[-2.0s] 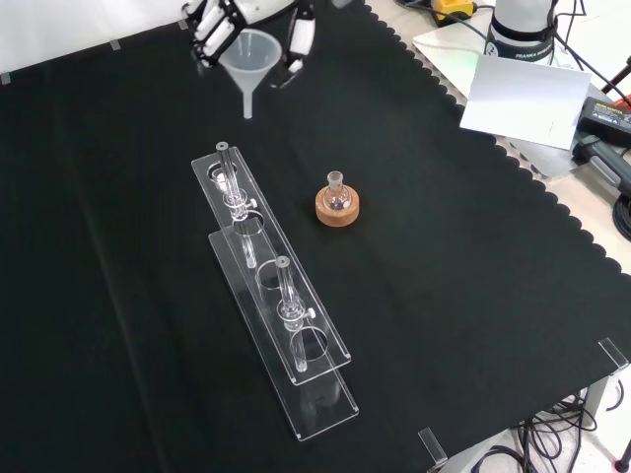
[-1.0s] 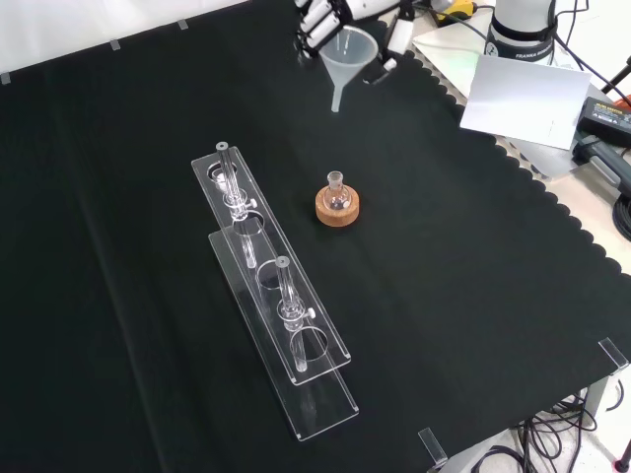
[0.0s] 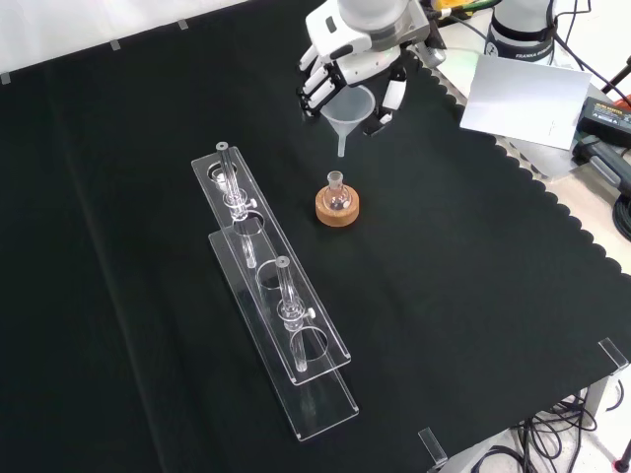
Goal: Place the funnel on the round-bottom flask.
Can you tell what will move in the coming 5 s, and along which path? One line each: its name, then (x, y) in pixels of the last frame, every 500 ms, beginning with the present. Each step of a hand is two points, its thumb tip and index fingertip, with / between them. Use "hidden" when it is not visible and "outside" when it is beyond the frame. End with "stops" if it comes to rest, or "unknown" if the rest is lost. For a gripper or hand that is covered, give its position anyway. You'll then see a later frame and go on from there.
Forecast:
translucent plastic funnel: (346, 112) (337, 126) (330, 134) (327, 132) (324, 134) (324, 136) (319, 128) (326, 125) (350, 127) (362, 128) (357, 131)
white five-fingered robot hand: (369, 131)/(310, 117) (359, 144)/(302, 131) (352, 151)/(296, 138) (349, 150)/(293, 137) (346, 152)/(290, 139) (347, 154)/(290, 141) (341, 146)/(284, 132) (347, 143)/(291, 129) (372, 145)/(314, 133) (383, 146)/(325, 134) (378, 150)/(321, 137)

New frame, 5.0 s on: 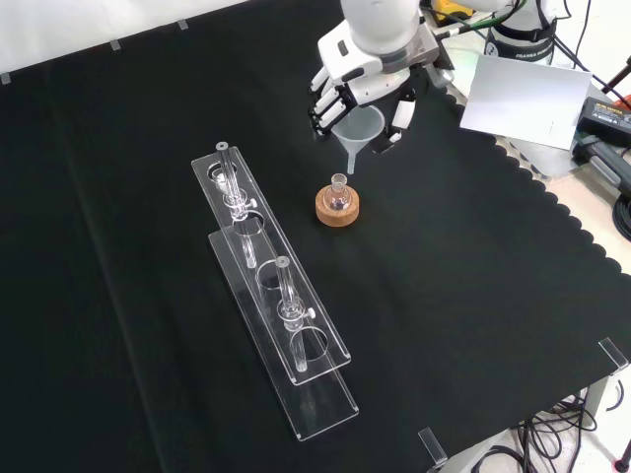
translucent plastic funnel: (357, 131) (347, 139) (347, 144) (347, 148) (335, 149) (327, 143) (331, 146) (336, 147) stops
white five-fingered robot hand: (378, 150)/(321, 137) (368, 157)/(312, 147) (369, 161)/(312, 152) (369, 166)/(311, 157) (357, 166)/(300, 156) (349, 161)/(292, 150) (354, 162)/(297, 153) (359, 163)/(302, 155) stops

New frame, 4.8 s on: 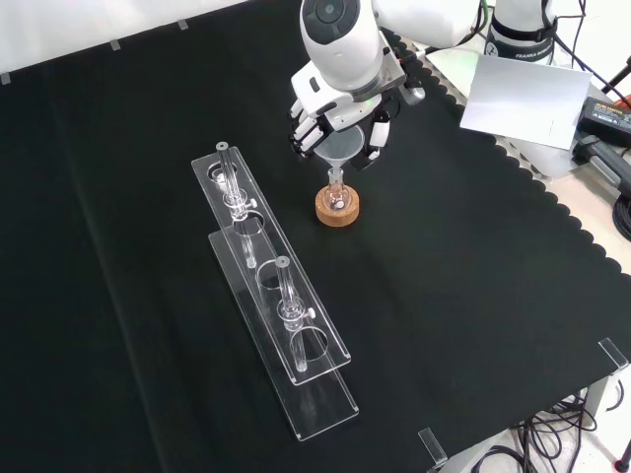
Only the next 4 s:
translucent plastic funnel: (338, 149) (338, 149) (338, 150) (337, 153) (336, 157) (335, 162) stops
white five-fingered robot hand: (360, 166)/(305, 158) (360, 166)/(304, 158) (360, 168)/(303, 160) (358, 171)/(302, 163) (356, 174)/(301, 168) (355, 179)/(299, 174) (361, 184)/(296, 182) (372, 183)/(291, 175) (378, 177)/(292, 164)

